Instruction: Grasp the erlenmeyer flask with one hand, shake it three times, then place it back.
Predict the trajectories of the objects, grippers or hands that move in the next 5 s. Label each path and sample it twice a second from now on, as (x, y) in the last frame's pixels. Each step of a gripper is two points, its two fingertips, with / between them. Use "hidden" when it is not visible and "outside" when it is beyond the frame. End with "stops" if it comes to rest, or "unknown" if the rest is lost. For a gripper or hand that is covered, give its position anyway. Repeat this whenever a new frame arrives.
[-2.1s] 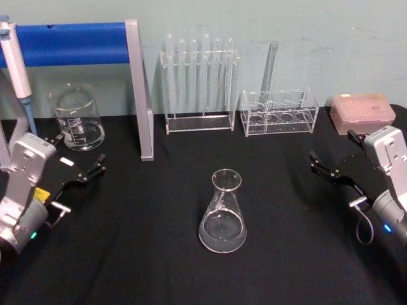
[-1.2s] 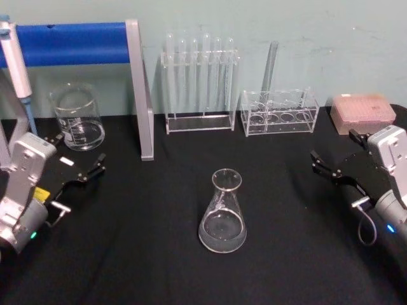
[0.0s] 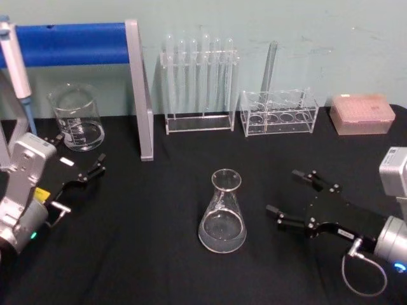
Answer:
robot's right gripper: (272, 209)/(297, 176) (247, 213)/(268, 179) (228, 206)/(247, 175) (217, 204)/(236, 173) (214, 204)/(232, 173) (212, 205)/(230, 174) (212, 205)/(231, 174) (212, 204)/(231, 173) (215, 198)/(226, 179) (217, 195)/(225, 181) (216, 196)/(225, 182)

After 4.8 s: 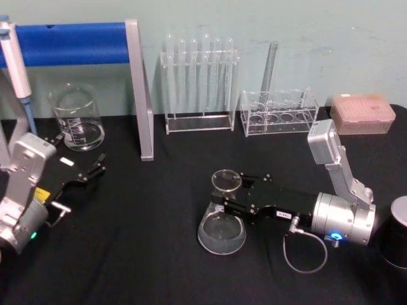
glass erlenmeyer flask: (223, 215) (227, 202) (251, 173) (274, 154) (279, 155) (235, 166) (219, 167) (255, 157) (297, 148) (275, 148) (220, 158)
robot's right gripper: (217, 195)/(225, 181) (220, 185)/(230, 172) (249, 141)/(264, 131) (278, 127)/(295, 119) (286, 128)/(303, 120) (231, 143)/(246, 132) (196, 154)/(210, 141) (246, 132)/(264, 123) (316, 122)/(336, 118) (273, 121)/(291, 115) (205, 138)/(221, 127)

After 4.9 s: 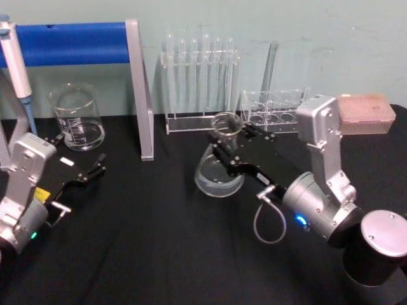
glass erlenmeyer flask: (221, 158) (214, 159) (232, 155) (251, 151) (269, 147) (225, 151) (258, 146) (300, 144) (322, 148) (286, 157) (250, 166)
robot's right gripper: (215, 135)/(231, 125) (209, 136)/(225, 125) (285, 119)/(304, 112) (328, 118)/(348, 114) (265, 122)/(283, 115) (208, 132)/(223, 121) (250, 118)/(267, 110) (333, 119)/(353, 115) (320, 123)/(340, 118) (243, 136)/(260, 127) (226, 142)/(242, 132)

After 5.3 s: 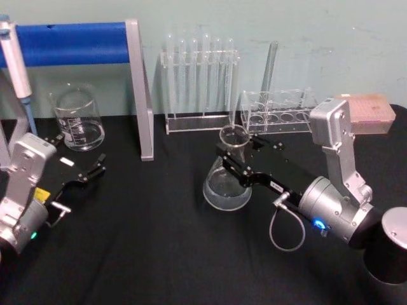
glass erlenmeyer flask: (228, 171) (228, 183) (226, 195) (226, 201) (226, 204) stops
robot's right gripper: (223, 148)/(238, 137) (222, 162)/(235, 150) (221, 174)/(233, 161) (221, 180)/(232, 168) (220, 184)/(231, 171) (219, 185)/(230, 172) (221, 185)/(232, 173) (221, 185)/(232, 173) (221, 186)/(232, 173) (217, 189)/(234, 171) (214, 194)/(239, 167)

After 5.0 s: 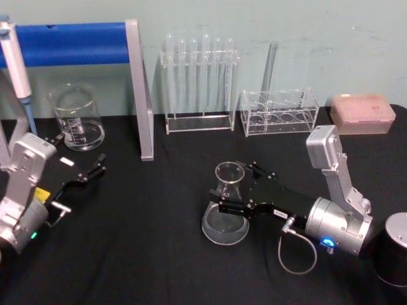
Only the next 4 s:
robot's right gripper: (214, 194)/(239, 167) (214, 194)/(239, 167) (226, 200)/(250, 172) (264, 194)/(291, 169) (287, 162)/(322, 149) (273, 158)/(307, 148) (272, 167)/(305, 158) stops

